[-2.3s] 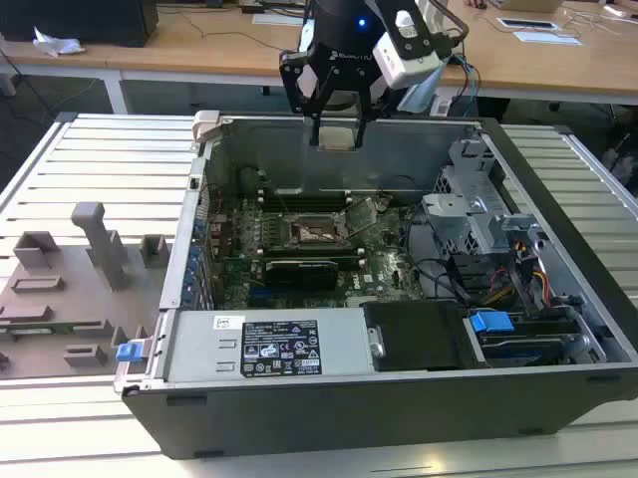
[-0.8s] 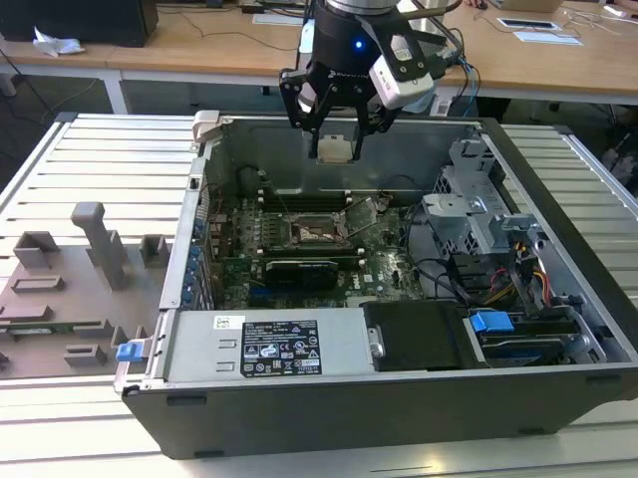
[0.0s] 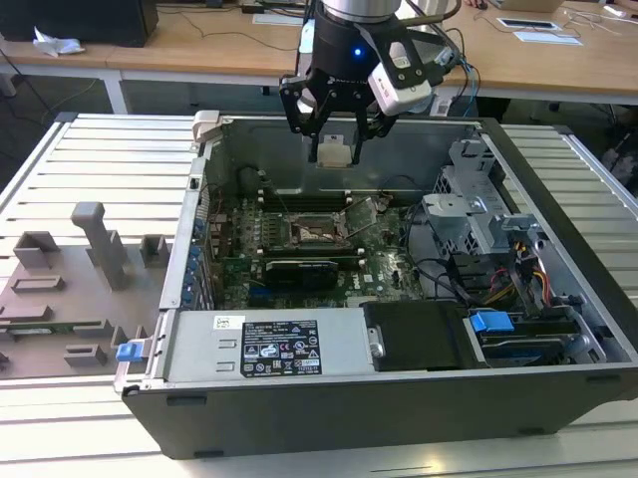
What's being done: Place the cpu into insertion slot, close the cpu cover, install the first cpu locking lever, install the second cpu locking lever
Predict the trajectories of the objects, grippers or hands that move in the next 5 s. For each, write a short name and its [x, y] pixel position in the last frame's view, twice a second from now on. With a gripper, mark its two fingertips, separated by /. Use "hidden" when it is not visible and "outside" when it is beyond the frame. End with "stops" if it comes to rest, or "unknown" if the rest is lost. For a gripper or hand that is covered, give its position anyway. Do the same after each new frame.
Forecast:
silver CPU chip: [334, 156] [334, 158] [334, 159] [334, 161] [333, 165] [333, 168] [333, 170] [332, 173] [332, 175] stops
gripper: [351, 161]/[316, 160] [351, 163]/[316, 161] [351, 164]/[316, 163] [350, 167]/[316, 165] [350, 170]/[315, 168] [349, 173]/[315, 171] [349, 175]/[315, 174] [349, 178]/[315, 176] [348, 180]/[315, 178] stops

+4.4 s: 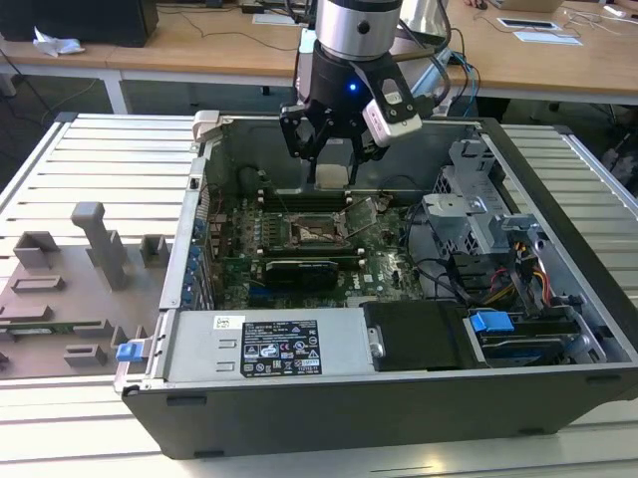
silver CPU chip: [332, 177] [331, 179] [331, 181] [331, 183] [331, 185] [331, 186] [330, 187] [330, 189] [330, 191] stops
gripper: [348, 182]/[314, 180] [348, 184]/[314, 183] [347, 186]/[314, 185] [347, 188]/[314, 187] [347, 189]/[314, 188] [347, 191]/[314, 189] [346, 192]/[314, 191] [346, 194]/[313, 193] stops

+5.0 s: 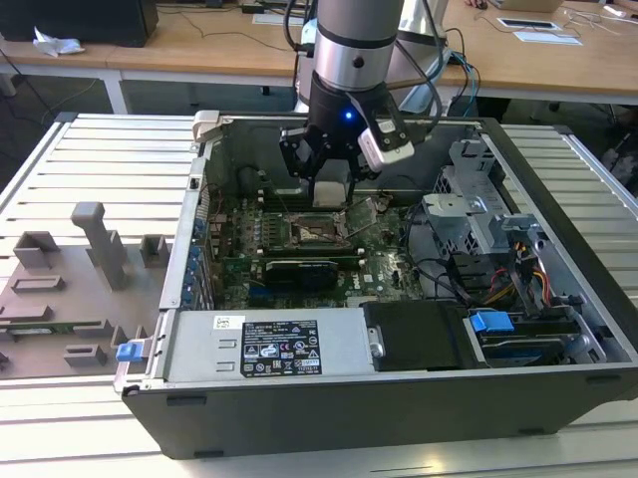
silver CPU chip: [329, 194] [329, 196] [329, 197] [329, 198] [328, 200] [328, 201] [328, 202] [328, 203] stops
gripper: [345, 199]/[313, 198] [345, 200]/[313, 199] [345, 201]/[313, 201] [345, 203]/[313, 202] [345, 204]/[313, 203] [344, 206]/[312, 205] [344, 207]/[312, 206] [344, 209]/[312, 208] stops

